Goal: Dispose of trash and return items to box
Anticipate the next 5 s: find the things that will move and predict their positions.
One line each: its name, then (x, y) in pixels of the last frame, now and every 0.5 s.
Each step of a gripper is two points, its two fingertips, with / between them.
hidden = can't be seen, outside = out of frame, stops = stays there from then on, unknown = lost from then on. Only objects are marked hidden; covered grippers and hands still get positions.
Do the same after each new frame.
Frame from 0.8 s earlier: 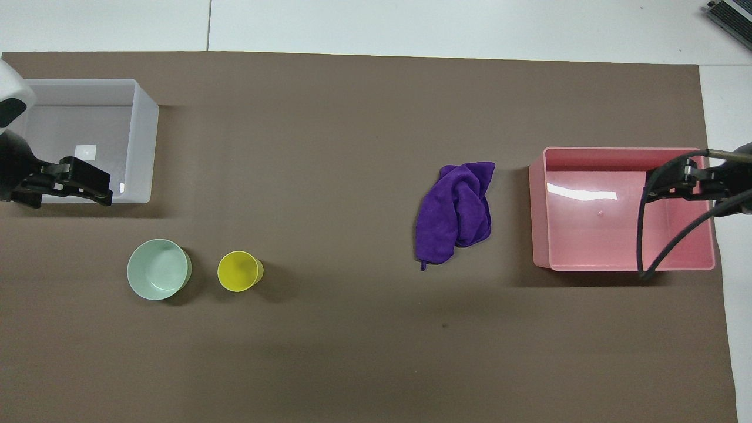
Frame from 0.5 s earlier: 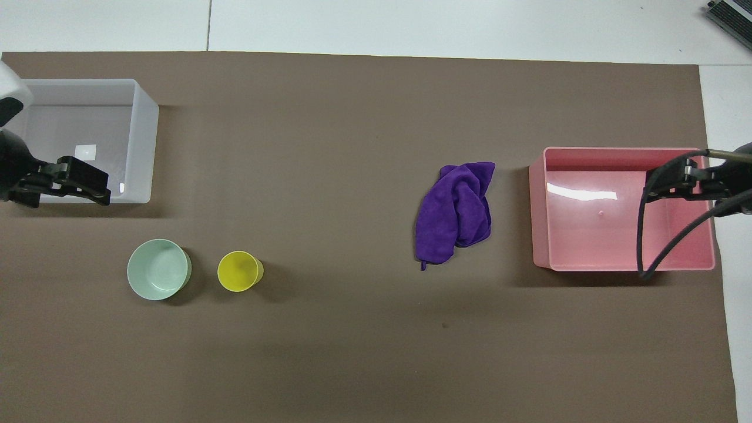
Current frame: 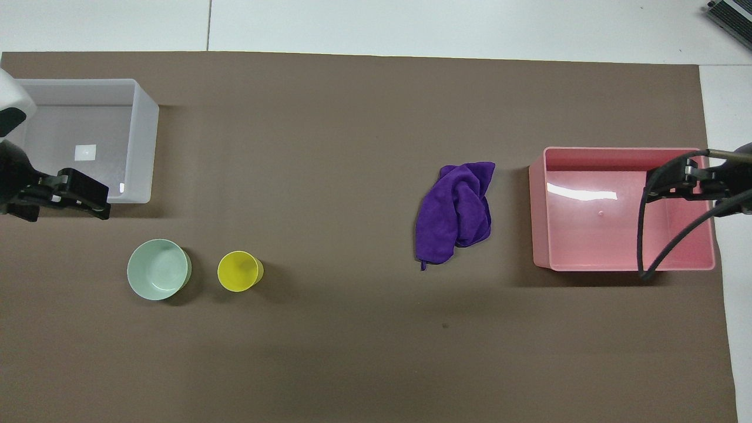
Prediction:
pale green bowl: (159, 269) (159, 269) (159, 269) (159, 269) (159, 276) (136, 252) (102, 214) (65, 165) (65, 146) (66, 144) (78, 150)
purple cloth: (455, 213) (455, 213) (455, 213) (455, 213) (455, 213) (455, 213) (454, 213) (466, 210) (530, 201) (583, 199) (623, 205)
robot's left gripper: (96, 211)/(26, 214) (131, 239)/(73, 243) (122, 260)/(73, 264) (152, 274)/(112, 277) (131, 275)/(128, 275) (105, 261)/(104, 261) (62, 216)/(60, 217) (28, 170)/(26, 170) (28, 148)/(27, 148) (33, 148)/(32, 148) (45, 155)/(44, 156)
robot's right gripper: (716, 208)/(649, 195) (721, 199)/(655, 185) (671, 162)/(612, 152) (585, 146)/(536, 139) (516, 162)/(472, 157) (480, 185)/(440, 179) (473, 193)/(443, 189) (471, 183)/(469, 183) (544, 175)/(542, 174) (609, 176)/(607, 175) (649, 183)/(646, 182)

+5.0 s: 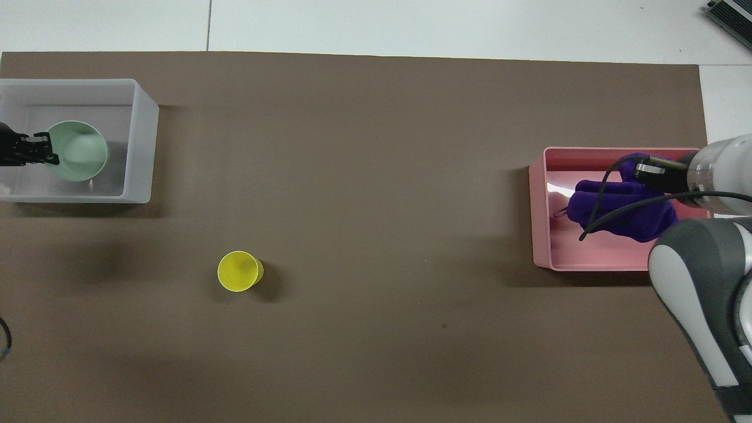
yellow cup: (240, 271) (240, 271) (240, 271) (240, 271) (240, 271) (239, 273) (200, 242) (84, 185) (73, 154) stops
purple cloth: (623, 204) (607, 225) (586, 218) stops
robot's left gripper: (45, 155)/(43, 156) (55, 140)/(37, 145) (74, 132)/(22, 143) (173, 242)/(121, 242) (228, 271)/(184, 268) (219, 274)/(211, 274) (191, 245)/(188, 245) (38, 184)/(35, 185) (48, 152)/(46, 153) (56, 150)/(45, 154) (32, 119)/outside
robot's right gripper: (649, 182)/(646, 181) (630, 205)/(627, 204) (652, 202)/(613, 189) (694, 191)/(635, 169) (701, 210)/(636, 195) (688, 210)/(622, 202) stops

